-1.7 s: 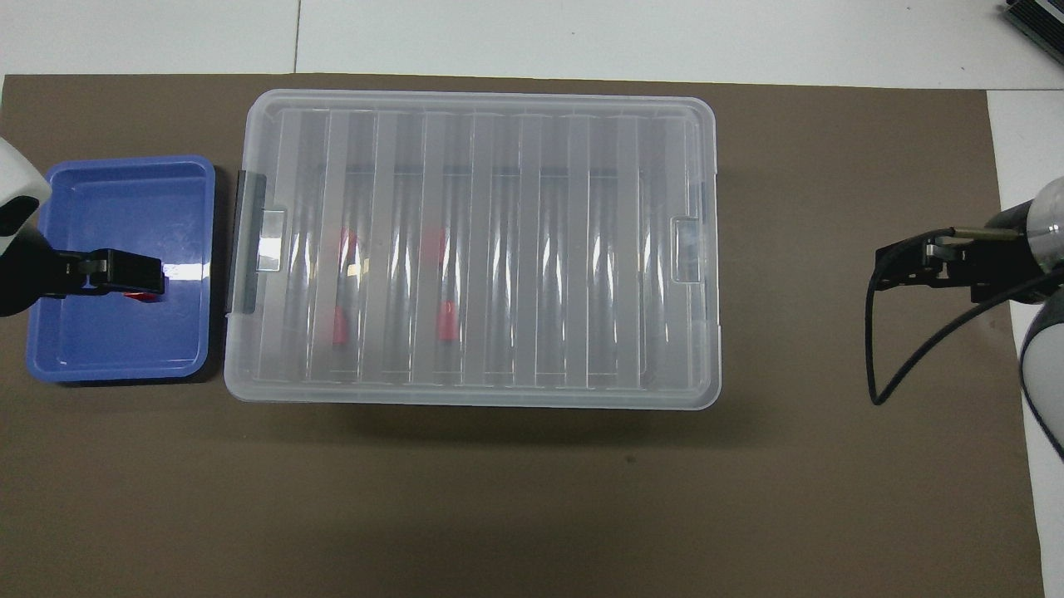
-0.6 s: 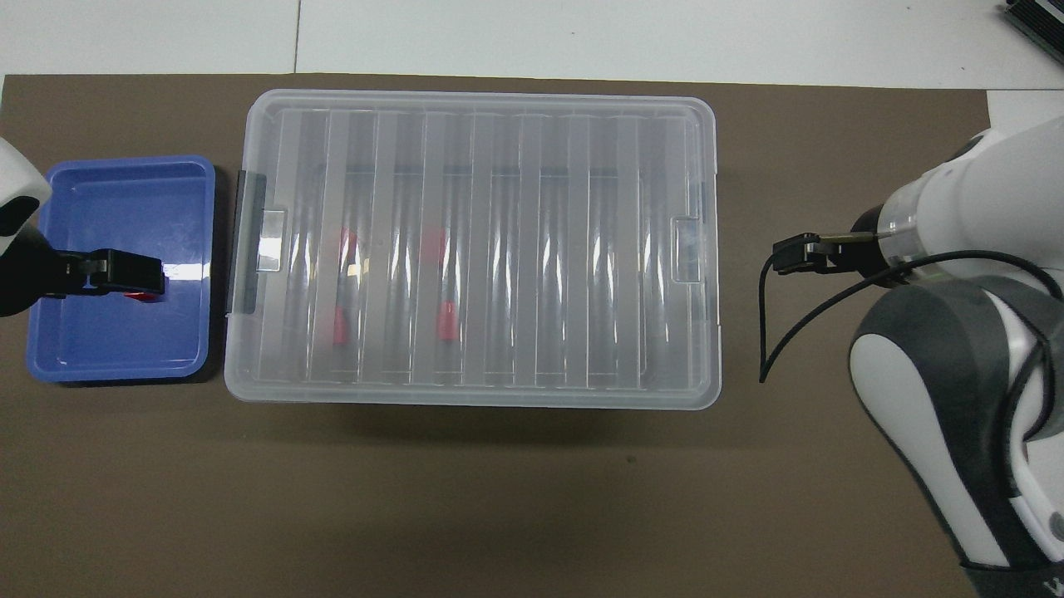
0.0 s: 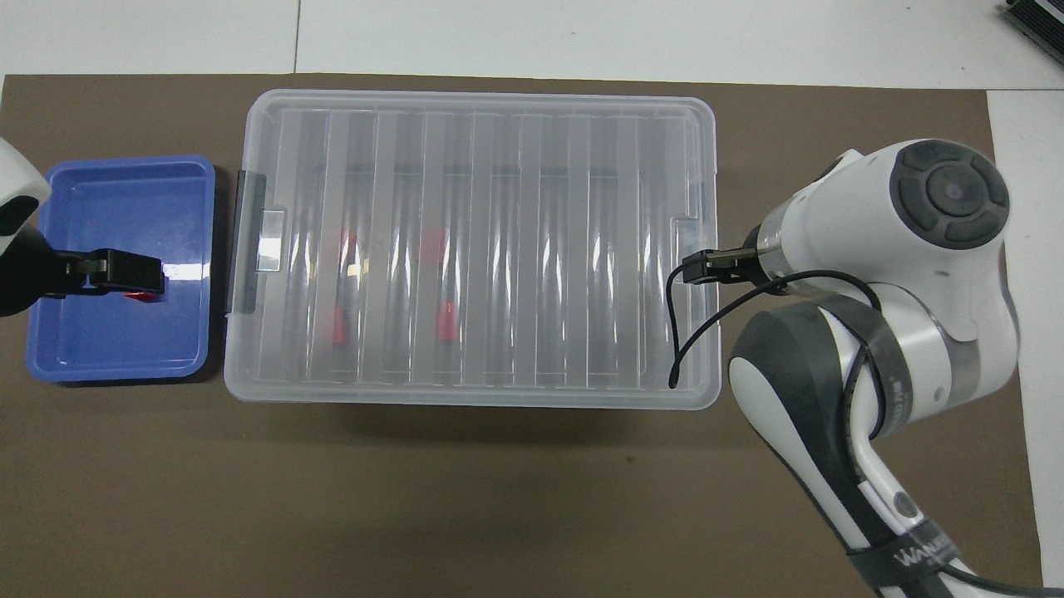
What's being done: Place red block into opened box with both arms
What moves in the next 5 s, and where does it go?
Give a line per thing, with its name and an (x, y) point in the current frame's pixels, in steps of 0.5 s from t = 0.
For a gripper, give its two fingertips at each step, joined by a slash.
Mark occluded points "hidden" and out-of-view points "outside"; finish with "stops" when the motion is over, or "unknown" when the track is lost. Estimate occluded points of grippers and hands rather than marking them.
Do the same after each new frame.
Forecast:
clear plastic lid: (477, 248) (477, 248) (497, 248) (551, 248) (615, 251) (662, 252) stops
red block: (141, 279) (141, 279) (141, 279) (141, 279) (141, 279) (141, 279) (141, 279) (141, 277) (140, 276) (168, 237) (275, 239)
robot's left gripper: (152, 280)/(59, 286) (100, 282)/(7, 296) (69, 253)/outside (98, 243)/(29, 253) (144, 273)/(80, 273) (155, 281)/(93, 281) (162, 281)/(104, 284) (161, 282)/(133, 284) (149, 283)/(127, 285) (145, 229)/(119, 238) (313, 226)/(289, 240)
robot's right gripper: (774, 271)/(703, 274) (764, 285)/(695, 288) (791, 288)/(721, 289) (850, 286)/(781, 289) (918, 281)/(851, 292) (960, 280)/(896, 299) (964, 279)/(897, 296) (927, 281)/(847, 282) (972, 266)/(880, 258) (999, 273)/(903, 263) (1013, 280)/(917, 268)

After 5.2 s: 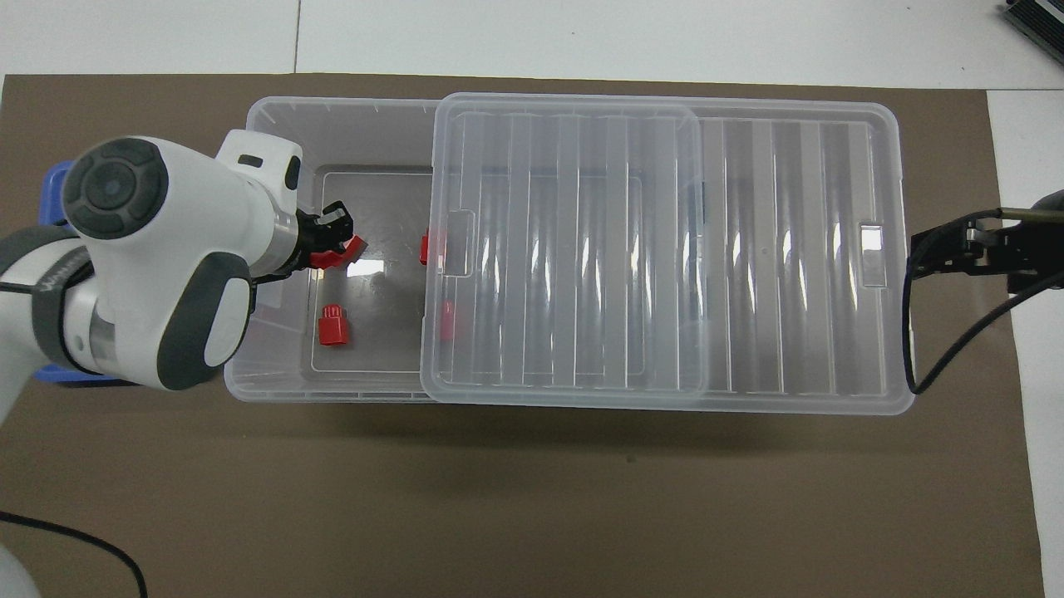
clear plastic lid: (668, 252) (668, 252) (668, 252) (668, 252) (668, 252) (668, 252) (668, 252) (644, 251) (581, 250) (524, 248) (499, 248)
red block: (327, 251) (368, 280) (386, 301) stops
robot's left gripper: (334, 242)/(313, 255) (376, 275)/(356, 285) (392, 297)/(373, 306) (395, 298)/(372, 307) (400, 294)/(365, 310) (378, 274)/(339, 291) (256, 252)/(202, 267) (99, 284)/(25, 288) (75, 292)/outside (91, 289)/outside (110, 283)/(18, 289)
robot's right gripper: (1013, 281)/(917, 268) (1009, 283)/(914, 271) (1004, 285)/(910, 273) (982, 282)/(921, 275) (949, 270)/(949, 270) (969, 254)/(968, 254) (944, 243)/(943, 243) (899, 246)/(898, 246) (830, 260)/(829, 260) (769, 272)/(768, 272) (747, 277)/(747, 277)

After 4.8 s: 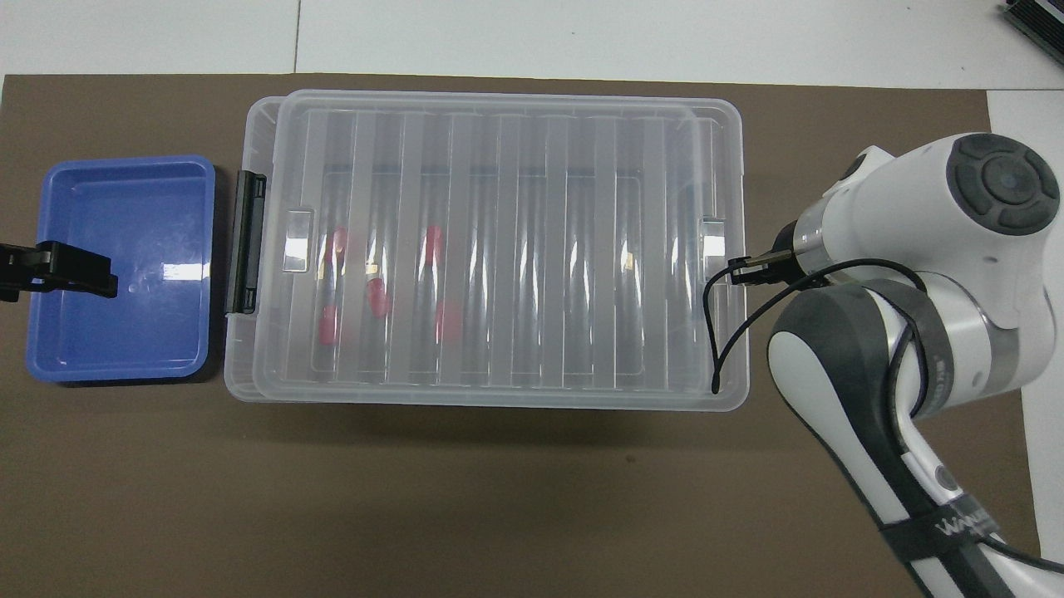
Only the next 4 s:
clear plastic lid: (505, 248) (483, 248) stops
robot's left gripper: (104, 284)/(11, 290) (114, 280)/(25, 287) (112, 278)/(25, 286) (130, 278)/(42, 284) (130, 278)/(42, 284) (127, 278)/(40, 284) (132, 278)/(44, 284) (194, 286)/(107, 282) (193, 285)/(106, 282)
robot's right gripper: (755, 275)/(754, 276) (736, 281)/(735, 281) (741, 281)/(741, 281) (819, 280)/(813, 280) (953, 276)/(878, 266) (1017, 276)/(920, 260) (1012, 299)/(915, 283) (1011, 291)/(915, 275) (1012, 281)/(916, 265)

